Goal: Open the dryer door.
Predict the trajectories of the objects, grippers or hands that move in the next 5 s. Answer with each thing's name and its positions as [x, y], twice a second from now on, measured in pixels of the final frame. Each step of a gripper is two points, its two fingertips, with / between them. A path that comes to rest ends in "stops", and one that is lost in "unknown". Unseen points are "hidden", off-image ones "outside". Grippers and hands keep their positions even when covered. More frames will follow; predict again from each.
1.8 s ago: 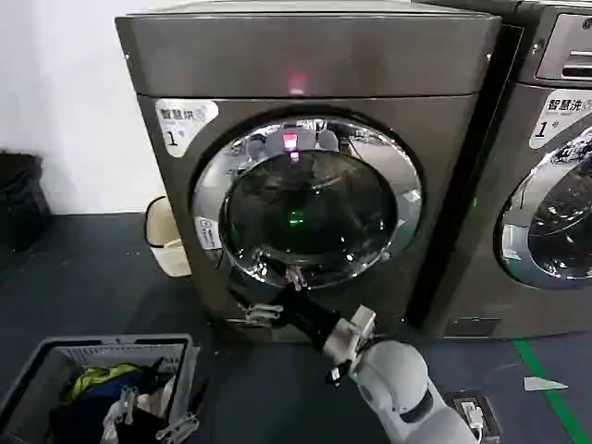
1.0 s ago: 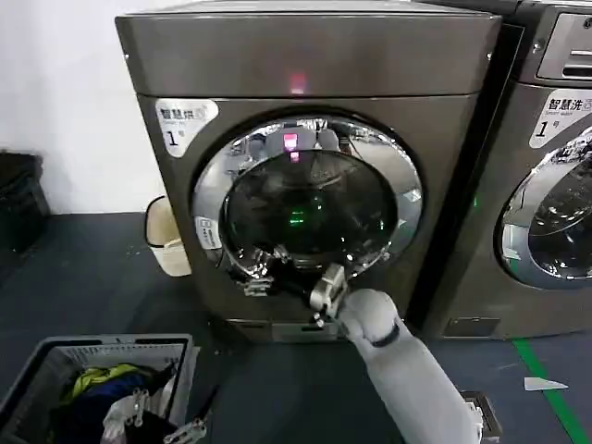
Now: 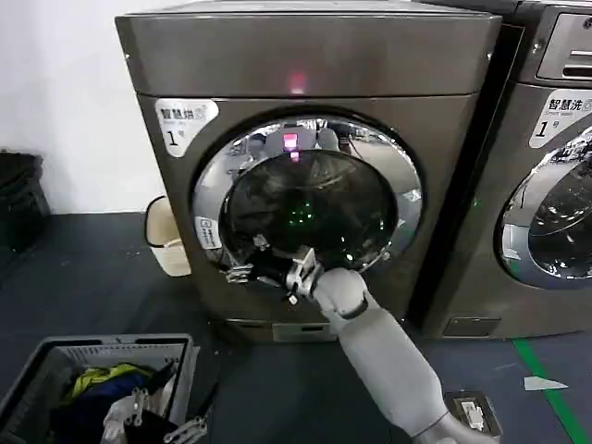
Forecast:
round chrome-rimmed glass dryer door: [307, 203] [305, 209] [303, 215] [302, 224] [304, 238] [309, 251] [317, 263] [319, 265] [375, 281] [431, 297] [488, 310]
left gripper: [174, 361]/[218, 382] [154, 344]/[198, 364] [135, 327]/[177, 346] [117, 306]/[158, 322] [110, 280]/[149, 293] [130, 265]/[162, 277] [177, 280]/[207, 301] [225, 289]/[246, 317] [278, 299]/[299, 333] [331, 310]/[352, 350] [384, 319]/[405, 365]
right gripper: [209, 262]/[232, 238] [204, 284]/[227, 254] [200, 307]/[222, 270] [199, 329]/[220, 287] [210, 354]/[228, 304] [238, 383]/[248, 327] [271, 399]/[267, 343] [339, 354]/[340, 309] outside outside outside

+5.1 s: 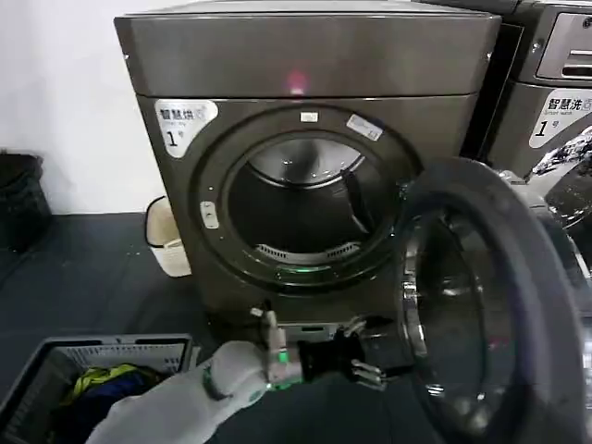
round chrome-rimmed glass dryer door: [500, 310] [524, 303] [530, 286] [529, 270] [526, 257] [525, 253] stops
left gripper: [394, 320]/[415, 368] [427, 316]/[452, 364] [457, 298]/[481, 341] [474, 276]/[504, 315] [476, 258]/[507, 295] [426, 264]/[458, 301] [364, 277]/[396, 314] [303, 289]/[335, 326] [228, 315]/[250, 354] [151, 345]/[159, 387] [120, 359]/[123, 403]

